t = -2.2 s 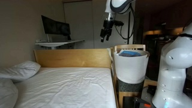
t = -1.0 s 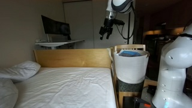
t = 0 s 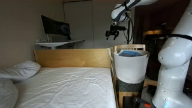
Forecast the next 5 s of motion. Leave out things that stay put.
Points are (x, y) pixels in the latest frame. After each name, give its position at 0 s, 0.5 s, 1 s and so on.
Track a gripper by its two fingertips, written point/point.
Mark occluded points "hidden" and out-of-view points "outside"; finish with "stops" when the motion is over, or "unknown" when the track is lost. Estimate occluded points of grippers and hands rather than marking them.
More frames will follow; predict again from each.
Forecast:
gray garment: (127, 55) (127, 55) (127, 55) (127, 55) (127, 55) (128, 55) (128, 55) (127, 55) (124, 54) (114, 49) (94, 41)
gripper: (114, 40)/(107, 40) (119, 42)/(112, 43) (127, 44)/(120, 46) (130, 47)/(124, 49) (130, 52)/(123, 54) (132, 55)/(125, 58) (131, 56)/(126, 59) (129, 57)/(127, 58) (123, 53)/(122, 54) (107, 41)/(106, 41) (88, 25)/(87, 24)

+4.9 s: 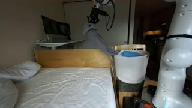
gray garment: (98, 41) (64, 43) (83, 55) (86, 69) (82, 82) (79, 95) (78, 98) stops
gripper: (91, 27)/(90, 27) (73, 13)/(71, 12) (81, 33)/(79, 33) (81, 35)/(79, 34) (77, 25)/(71, 23) (92, 18)/(84, 15) (115, 22)/(108, 22) (129, 31)/(122, 32) (126, 33)/(120, 34) (129, 38)/(122, 40) (135, 47)/(129, 50)

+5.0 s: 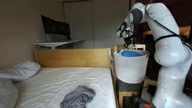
gripper: (135, 47)/(129, 50) (137, 52)/(131, 56) (138, 55)/(135, 58) (136, 56)/(135, 57) (136, 51)/(135, 52) (135, 45)/(135, 46) (134, 49)/(130, 50) (136, 50)/(130, 52) (139, 56)/(133, 58) (138, 57)/(133, 59) (137, 57)/(135, 58)

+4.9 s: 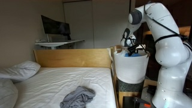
blue cloth: (133, 55) (133, 54) (133, 54) (133, 54) (133, 54) (133, 54) (133, 55) (132, 55) (132, 54) (133, 51) (127, 41)
white garment: (126, 55) (126, 54) (126, 54) (126, 54) (126, 54) (126, 54) (126, 54) (126, 54) (126, 54) (127, 54) (125, 51)
gripper: (137, 57)/(135, 58) (138, 55)/(138, 55) (138, 45)/(137, 45) (135, 39)/(133, 39) (137, 45)/(133, 46) (140, 52)/(133, 54) (139, 57)/(133, 59) (137, 58)/(134, 59) (136, 57)/(135, 57) (135, 50)/(134, 50) (129, 39)/(128, 39)

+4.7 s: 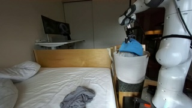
blue cloth: (131, 47) (123, 35) (116, 26) (120, 34) (119, 38) (106, 29) (90, 40) (76, 85) (76, 94) (76, 103) (76, 107)
white garment: (127, 53) (122, 48) (116, 44) (120, 49) (119, 52) (105, 48) (88, 63) (76, 98) (78, 98) (81, 98) (83, 98)
gripper: (133, 45)/(132, 45) (125, 33)/(124, 33) (118, 24)/(118, 24) (122, 29)/(121, 29) (121, 37)/(120, 37) (109, 27)/(109, 27) (92, 8)/(91, 8) (80, 5)/(74, 0) (91, 10)/(81, 5) (110, 18)/(103, 17) (126, 28)/(119, 28)

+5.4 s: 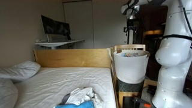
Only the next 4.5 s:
gripper: (134, 35)/(127, 36) (134, 35)/(127, 36) (130, 38)/(124, 40) (132, 44)/(126, 46) (138, 49)/(133, 52) (142, 53)/(137, 57) (138, 54)/(133, 58) (132, 53)/(126, 56) (134, 52)/(128, 55) (137, 55)/(131, 58)

